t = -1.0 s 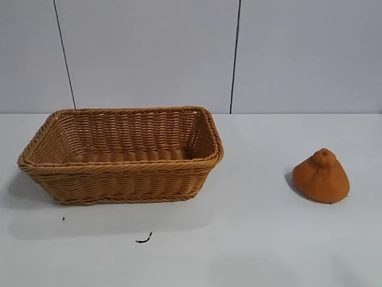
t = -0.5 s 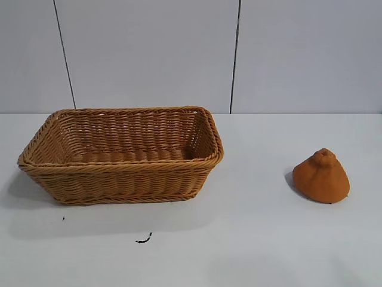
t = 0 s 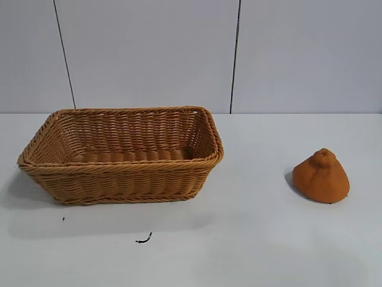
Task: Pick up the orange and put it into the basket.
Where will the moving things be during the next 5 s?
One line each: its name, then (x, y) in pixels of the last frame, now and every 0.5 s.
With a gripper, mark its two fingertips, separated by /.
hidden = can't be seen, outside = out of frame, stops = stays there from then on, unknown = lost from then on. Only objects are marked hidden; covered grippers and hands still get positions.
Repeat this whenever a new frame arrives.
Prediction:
orange: (321, 178) (321, 178) (321, 178) (322, 176) (321, 143) (290, 116) (231, 129) (172, 142) (140, 155) (139, 159) (139, 159)
black robot gripper: outside outside (319, 102)/(376, 108) (316, 150)/(355, 147) (316, 141)/(344, 132) (286, 114)/(311, 104) (227, 126)/(251, 117) (167, 139)/(191, 130) (127, 124)/(168, 118) (206, 83)/(256, 82) (294, 68)/(344, 70)

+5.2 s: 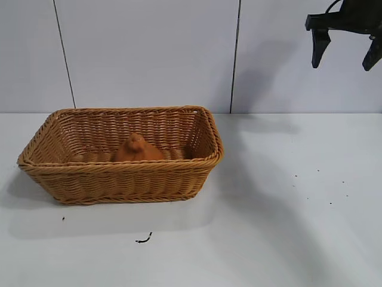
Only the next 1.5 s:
black robot gripper: (315, 68)/(366, 70) (349, 94)/(381, 97) outside outside

